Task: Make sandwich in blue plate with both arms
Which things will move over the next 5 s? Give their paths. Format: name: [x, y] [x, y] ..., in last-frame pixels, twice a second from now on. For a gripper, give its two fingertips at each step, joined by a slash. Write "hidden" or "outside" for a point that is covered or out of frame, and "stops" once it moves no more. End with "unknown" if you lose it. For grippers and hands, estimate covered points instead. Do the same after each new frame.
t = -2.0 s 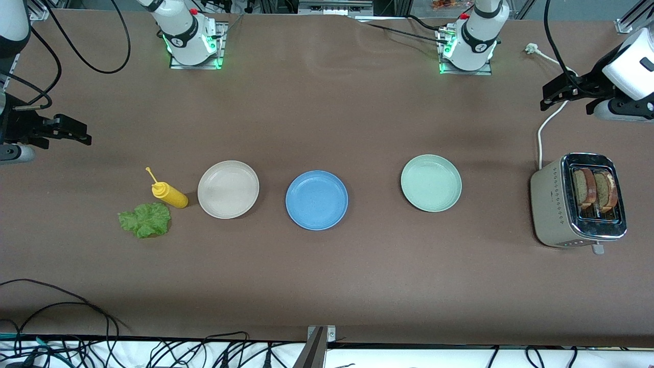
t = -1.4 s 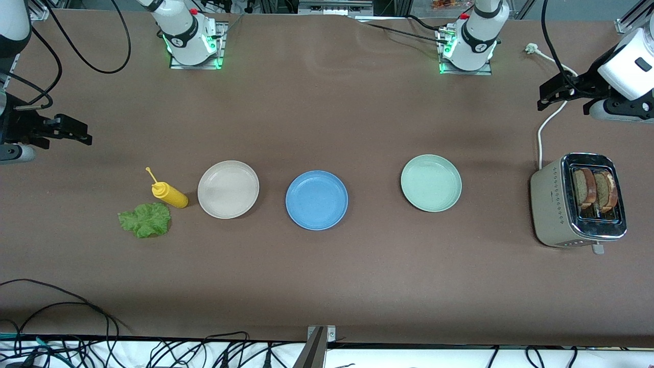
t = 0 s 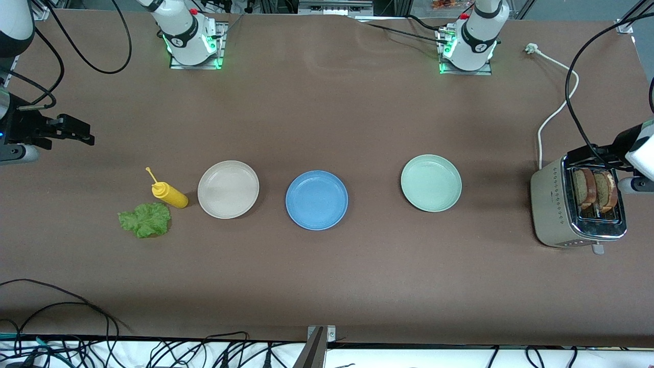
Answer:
slice of bread: [585, 190] [585, 190] [585, 190] [585, 190] [584, 190] [584, 190] [583, 190] [586, 191] [591, 192] [585, 188] [571, 181]
robot's left gripper: [566, 164]/[603, 165] [572, 178]/[608, 179] [569, 183]/[604, 184] [571, 188]/[606, 189] [570, 190]/[604, 192] [570, 191]/[600, 192] [582, 191]/[588, 192] [585, 192]/[589, 192] [594, 193]/[597, 194] [607, 191]/[611, 192] [601, 177]/[606, 178]

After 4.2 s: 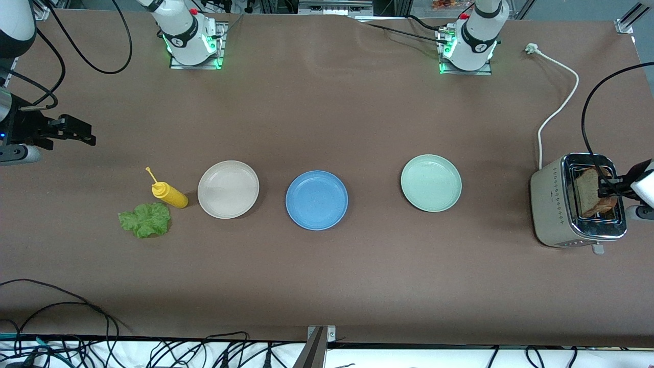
slice of bread: [593, 192] [579, 185] [566, 178] [514, 167] [452, 152] [393, 143] [349, 161] [327, 176] [318, 187] [312, 196] [315, 198]
robot's left gripper: [599, 193]/[603, 193] [610, 188]/[614, 189] [580, 171]/[584, 171] [522, 154]/[526, 155] [453, 134]/[456, 135] [399, 131]/[402, 132] [351, 156]/[354, 156] [329, 174]/[331, 174] [317, 186]/[319, 186] [314, 194]/[316, 194] [311, 194]/[321, 196]

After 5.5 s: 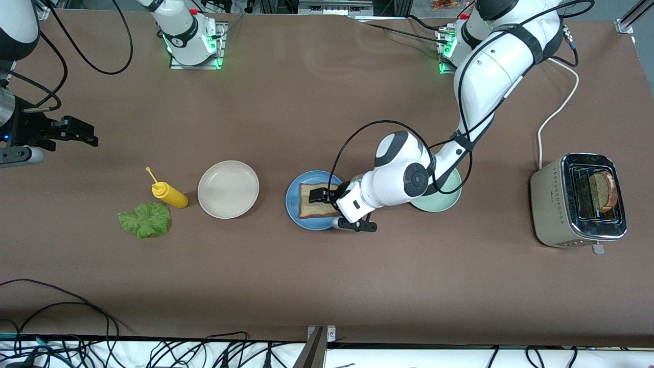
robot's left gripper: [311, 198]/[335, 203] [324, 191]/[351, 198] [368, 167]/[402, 174] [427, 150]/[466, 152] [484, 120]/[526, 120] [519, 114]/[561, 117] [532, 112]/[574, 117] stops
robot's right gripper: [55, 147]/[94, 143] [58, 150]/[97, 146] [60, 155]/[99, 151] [78, 183]/[114, 178] [81, 208]/[115, 200] [94, 226]/[124, 218] [119, 237]/[146, 228] [122, 238]/[149, 228] [127, 237]/[150, 228] [139, 234]/[143, 233] [143, 231]/[144, 231]

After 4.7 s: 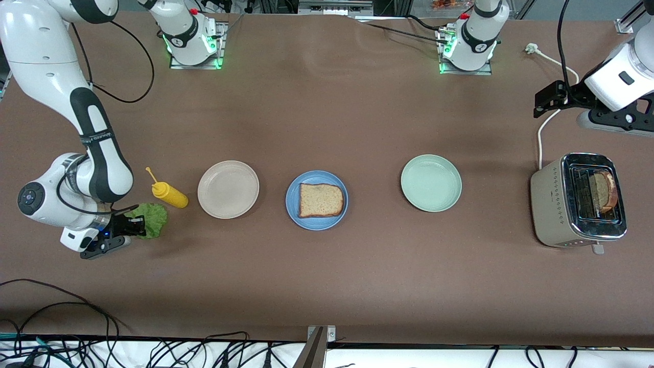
green lettuce leaf: [145, 220] [141, 213] [133, 204] [119, 192] [130, 182] [190, 176] [252, 173] [299, 181] [314, 196] [321, 199] [324, 201]
robot's right gripper: [140, 234]/[142, 233] [140, 227]/[141, 227] [131, 218]/[133, 217] [109, 204]/[111, 204] [120, 199]/[121, 198] [181, 189]/[183, 189] [241, 186]/[243, 187] [288, 192]/[289, 192] [302, 203]/[304, 204] [313, 204]/[315, 205] [311, 205]/[317, 207]

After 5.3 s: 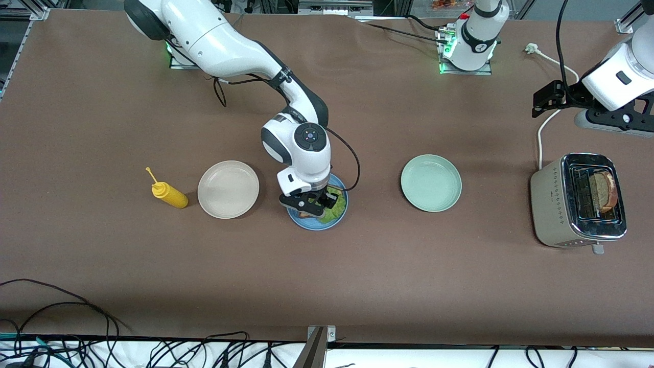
robot's right gripper: [306, 203]/[322, 209] [279, 212]/[307, 218] [221, 223]/[253, 222] [177, 220]/[212, 214] [125, 207]/[161, 195] [100, 208]/[134, 185] [87, 192]/[115, 164] [83, 198]/[99, 166] [116, 218]/[126, 187] [136, 221]/[144, 191] [147, 220]/[153, 191]

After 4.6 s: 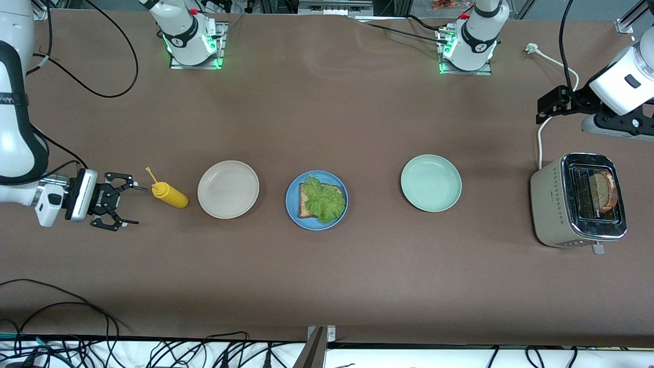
yellow mustard bottle: [169, 193] [171, 192] [170, 193] [170, 193] [170, 193] [170, 196] [170, 199] [171, 204] [181, 204] [191, 203] [218, 199]
robot's right gripper: [138, 221]/[146, 191] [147, 220]/[153, 191] [144, 216]/[148, 188] [142, 207]/[144, 182] [159, 206]/[160, 181] [174, 212]/[176, 187] [180, 210]/[181, 194] [180, 212]/[181, 205] [184, 211]/[185, 208] [194, 205]/[195, 202] [214, 199]/[215, 196]

